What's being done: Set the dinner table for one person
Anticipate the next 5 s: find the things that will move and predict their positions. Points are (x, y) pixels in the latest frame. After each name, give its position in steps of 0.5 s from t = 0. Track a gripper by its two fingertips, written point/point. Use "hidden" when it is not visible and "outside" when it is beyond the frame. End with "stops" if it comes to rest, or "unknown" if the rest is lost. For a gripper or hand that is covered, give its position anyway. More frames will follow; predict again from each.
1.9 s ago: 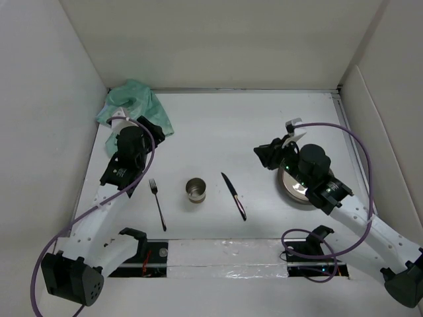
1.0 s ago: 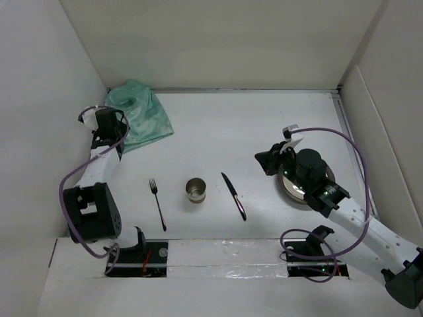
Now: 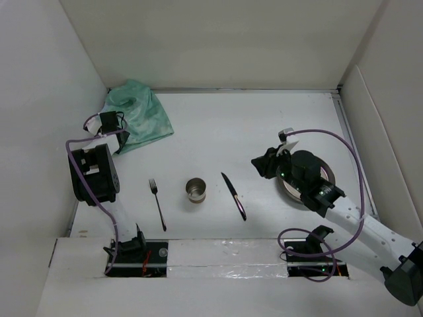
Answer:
green cloth placemat: (136, 116) (136, 116) (140, 108) (143, 100) (158, 98) (176, 106) (194, 115) (196, 116) (196, 115) (195, 114) (197, 111)
robot's left gripper: (118, 146)/(122, 137) (119, 146)/(123, 139) (120, 141)/(121, 139) (148, 82)/(150, 80) (207, 32)/(209, 31) (183, 31)/(184, 30) (166, 56)/(168, 55) (166, 57)/(167, 55) stops
robot's right gripper: (251, 160)/(255, 158) (250, 159)/(253, 158) (248, 160)/(252, 158) (235, 164)/(244, 160) (223, 153)/(236, 149) (222, 148)/(236, 144) (226, 154)/(239, 152) (216, 162)/(227, 158) (225, 162)/(233, 159) (229, 160)/(233, 158) (235, 145)/(235, 145)

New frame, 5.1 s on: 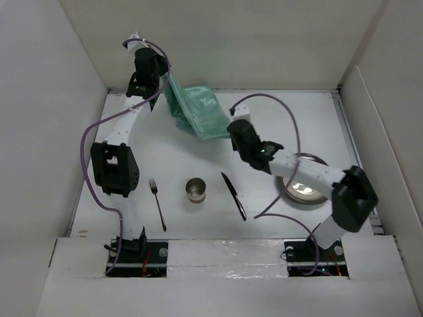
green cloth placemat: (197, 110) (215, 99) (214, 113) (228, 73) (222, 107) (219, 123) (217, 130) (217, 130) (216, 130) (215, 129) (215, 125)
robot's left gripper: (162, 57)/(163, 56) (122, 19)/(124, 17) (139, 46)/(141, 45) (146, 46)/(148, 44) (154, 124)/(155, 122) (152, 140)/(153, 139) (141, 146)/(150, 133) (142, 125)/(151, 116) (158, 121)/(170, 119) stops
robot's right gripper: (239, 134)/(239, 134) (313, 74)/(313, 74) (300, 72)/(300, 72) (303, 50)/(303, 50) (283, 132)/(283, 132) (278, 147)/(278, 147) (276, 141)/(287, 143) (270, 126)/(281, 133) (272, 122)/(278, 127) (273, 123)/(273, 123) (267, 110)/(273, 114)

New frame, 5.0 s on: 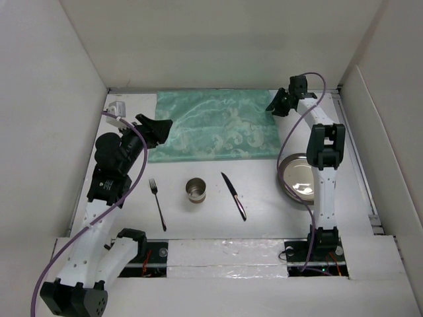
metal cup: (196, 190) (196, 190) (196, 190) (203, 176) (224, 137) (244, 99) (258, 87) (260, 97) (257, 94) (257, 98) (257, 98)
robot's left gripper: (158, 123)/(170, 120) (168, 125)/(170, 124) (157, 146)/(166, 146) (154, 148)/(163, 148) (156, 148)/(165, 148) (156, 149)/(165, 149) stops
robot's right gripper: (267, 110)/(272, 113) (280, 89)/(280, 89) (220, 180)/(227, 176) (203, 181)/(208, 177) (200, 175)/(200, 175) (239, 106)/(239, 106) (267, 87)/(267, 87) (268, 91)/(268, 91) (265, 86)/(265, 86) (267, 97)/(270, 100) (283, 76)/(291, 81)

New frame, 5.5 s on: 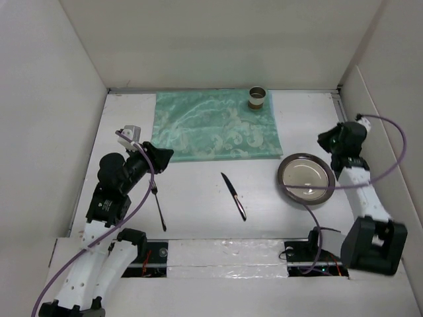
round metal plate: (306, 179) (306, 179) (306, 179) (314, 164) (272, 151) (214, 135) (205, 118) (204, 124) (207, 122) stops
robot's left gripper: (166, 149)/(172, 150) (167, 151)/(174, 153) (164, 152)/(171, 155) (161, 152)/(168, 155) (158, 150)/(166, 151) (156, 149)/(164, 149) (157, 149)/(165, 149) (158, 149)/(166, 149) (158, 149)/(166, 149) (158, 149)/(166, 149) (160, 149)/(162, 149)
robot's right gripper: (319, 135)/(319, 135) (334, 170)/(343, 187) (318, 187)/(324, 205) (326, 180)/(326, 180) (293, 144)/(293, 144) (234, 131)/(234, 131) (223, 123)/(223, 123) (222, 127)/(222, 127) (226, 126)/(226, 126) (228, 126)/(233, 132) (235, 148)/(235, 148)

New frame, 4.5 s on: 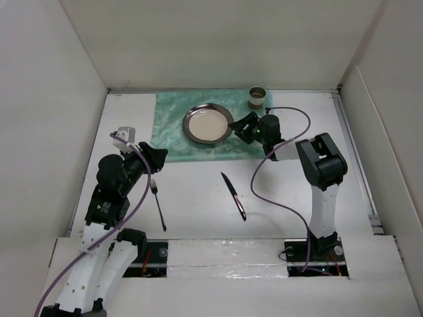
table knife: (234, 196) (234, 196) (234, 196) (234, 196) (233, 196) (232, 197) (236, 186) (240, 160) (244, 133) (245, 126) (246, 126)
robot's right gripper: (229, 125)/(234, 132) (234, 150)/(234, 150) (231, 198)/(242, 194) (235, 207)/(244, 202) (229, 201)/(235, 198) (231, 197)/(233, 197) (238, 197)/(239, 196) (244, 155)/(246, 155) (247, 131)/(249, 131) (247, 126)/(248, 126) (245, 120)/(254, 121)

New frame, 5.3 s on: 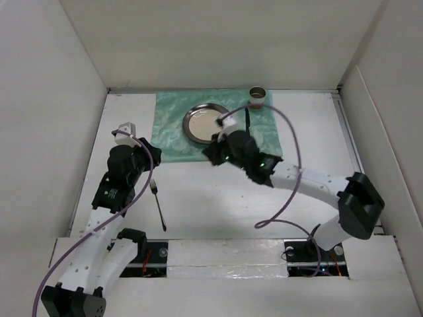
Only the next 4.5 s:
metal fork: (158, 203) (158, 203) (158, 203) (158, 203) (165, 172) (172, 143) (173, 147) stops
robot's left gripper: (152, 151)/(159, 149) (120, 134)/(128, 131) (131, 150)/(139, 147) (132, 150)/(139, 147) (133, 147)/(141, 144) (137, 145)/(145, 143) (139, 145)/(147, 143) (140, 146)/(147, 144) (137, 147)/(144, 145) (153, 147)/(159, 145)
robot's right gripper: (202, 151)/(202, 151) (161, 201)/(166, 196) (153, 200)/(158, 196) (155, 199)/(155, 199) (166, 171)/(166, 171) (163, 130)/(163, 130) (173, 144)/(176, 144) (174, 149)/(177, 149) (174, 151)/(178, 151) (198, 131)/(198, 131)

